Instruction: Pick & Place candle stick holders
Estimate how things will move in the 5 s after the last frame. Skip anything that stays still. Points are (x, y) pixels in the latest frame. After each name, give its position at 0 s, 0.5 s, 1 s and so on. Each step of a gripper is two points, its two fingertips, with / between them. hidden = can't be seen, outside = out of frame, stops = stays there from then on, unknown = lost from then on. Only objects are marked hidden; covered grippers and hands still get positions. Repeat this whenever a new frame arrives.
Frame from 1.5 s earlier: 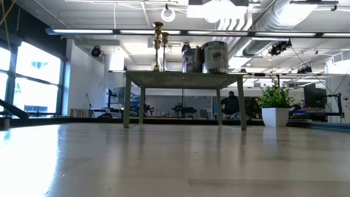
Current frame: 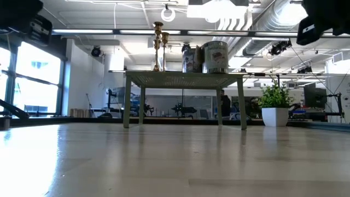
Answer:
robot's left gripper: (43, 1)/(42, 1) (23, 6)/(22, 5) outside outside outside outside (40, 25)/(39, 25) (51, 28)/(50, 27) (63, 32)/(62, 31) (71, 36)/(71, 36) (72, 36)/(71, 36)
robot's right gripper: outside (298, 12)/(298, 12) (291, 25)/(291, 25) (292, 25)/(292, 25) (290, 34)/(290, 34) (283, 38)/(283, 38) (286, 35)/(285, 35) (280, 40)/(280, 40) (276, 43)/(276, 43) stops

